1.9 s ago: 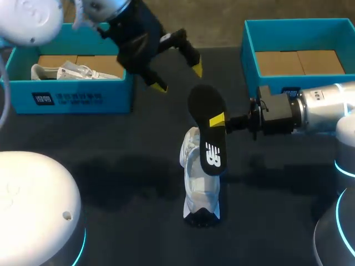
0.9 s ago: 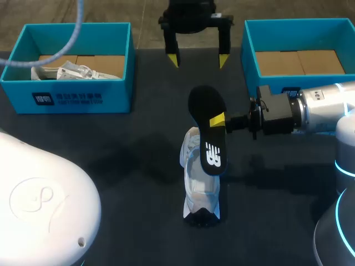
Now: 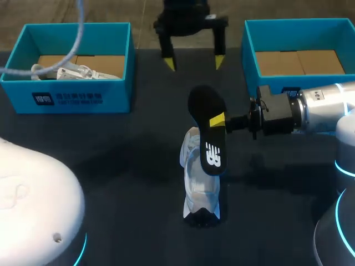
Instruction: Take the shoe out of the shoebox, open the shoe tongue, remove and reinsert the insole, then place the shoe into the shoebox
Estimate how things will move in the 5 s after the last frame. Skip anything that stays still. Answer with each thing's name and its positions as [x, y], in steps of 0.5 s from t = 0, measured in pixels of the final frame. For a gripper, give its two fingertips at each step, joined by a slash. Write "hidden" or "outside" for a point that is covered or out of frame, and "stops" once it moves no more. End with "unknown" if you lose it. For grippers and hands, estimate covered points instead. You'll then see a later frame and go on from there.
black insole: [209, 129] [209, 129] [209, 129] [209, 129] [208, 130] [204, 134] [197, 139] [197, 140] stops
robot's left gripper: [215, 66]/[177, 68] [198, 75]/[164, 85] [190, 71]/[166, 91] [179, 87]/[162, 109] [167, 92]/[163, 117] [171, 99]/[174, 125] [183, 106]/[185, 129] [192, 115]/[192, 128] [198, 117]/[198, 125] [202, 119]/[202, 124] [206, 123]/[205, 124]
robot's right gripper: [210, 125]/[210, 126] [210, 125]/[210, 126] [210, 125]/[210, 126] [210, 125]/[210, 126] [210, 125]/[210, 126] [205, 129]/[205, 130] [198, 135]/[198, 136] stops

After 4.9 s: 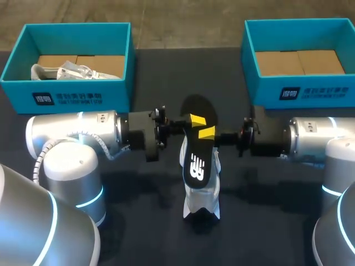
black insole: [198, 141] [197, 147] [184, 159] [174, 170] [176, 177] [176, 184] [174, 186] [169, 189] [168, 192] stops
robot's left gripper: [205, 123]/[205, 124] [204, 127]/[204, 129] [190, 140]/[190, 142] [182, 150]/[182, 152] [188, 160]/[187, 162] [187, 168]/[186, 170] [186, 175]/[185, 177] [181, 181]/[181, 184] [179, 185]/[179, 187] [182, 190]/[182, 192] [182, 192]/[181, 195]
robot's right gripper: [199, 136]/[199, 137] [203, 132]/[205, 143] [225, 137]/[230, 152] [236, 139]/[241, 152] [246, 158]/[252, 159] [256, 167]/[262, 161] [255, 181]/[259, 166] [252, 194]/[255, 172] [251, 200]/[255, 176] [245, 209]/[249, 182] [238, 211]/[243, 183]

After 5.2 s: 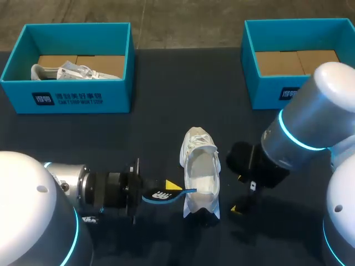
black insole: [169, 194] [171, 193] [176, 193] [179, 193] [179, 187] [180, 184] [181, 182] [182, 188] [182, 195] [184, 198] [187, 201]
robot's left gripper: [182, 191]/[182, 193] [185, 189]/[185, 191] [189, 189]/[189, 191] [192, 189]/[192, 192] [190, 185]/[190, 187] [189, 182]/[189, 184] [189, 180]/[189, 182] [192, 184]/[192, 186] [193, 191]/[193, 193] [195, 193]/[195, 196] [199, 195]/[198, 197]

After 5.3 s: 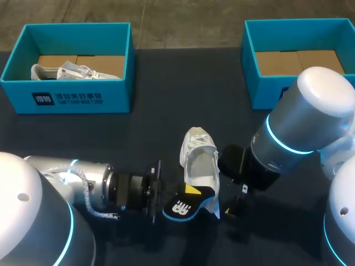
black insole: [189, 202] [191, 202] [196, 199] [195, 198] [197, 195] [199, 193] [200, 190] [200, 189] stops
robot's left gripper: [201, 194]/[200, 197] [203, 195]/[202, 197] [206, 192]/[206, 195] [205, 190]/[205, 193] [204, 188]/[204, 190] [206, 187]/[206, 189] [207, 183]/[207, 185] [205, 182]/[205, 184] [204, 182]/[204, 184] stops

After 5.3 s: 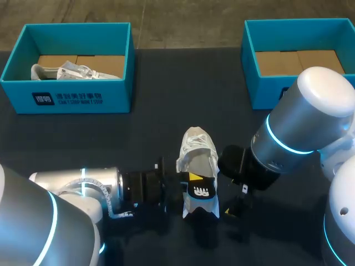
black insole: [200, 187] [201, 185] [202, 188] [205, 190] [207, 191] [208, 191] [208, 189] [209, 185] [205, 180] [202, 177] [202, 178]
robot's left gripper: [202, 180]/[202, 182] [203, 179]/[203, 181] [203, 176]/[203, 182] [202, 174]/[202, 184] [202, 176]/[203, 186] [205, 176]/[205, 186] [210, 176]/[210, 184] [210, 180]/[210, 183] [206, 177]/[206, 180] stops

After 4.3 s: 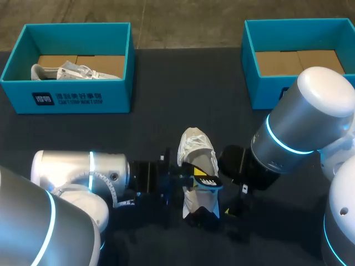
robot's left gripper: [205, 176]/[205, 178] [205, 176]/[205, 178] [207, 174]/[207, 183] [209, 174]/[209, 185] [208, 177]/[208, 186] [207, 183]/[207, 185] [203, 183]/[203, 184] [204, 180]/[204, 182] [205, 178]/[205, 181] [207, 179]/[207, 184] [207, 182]/[207, 187]

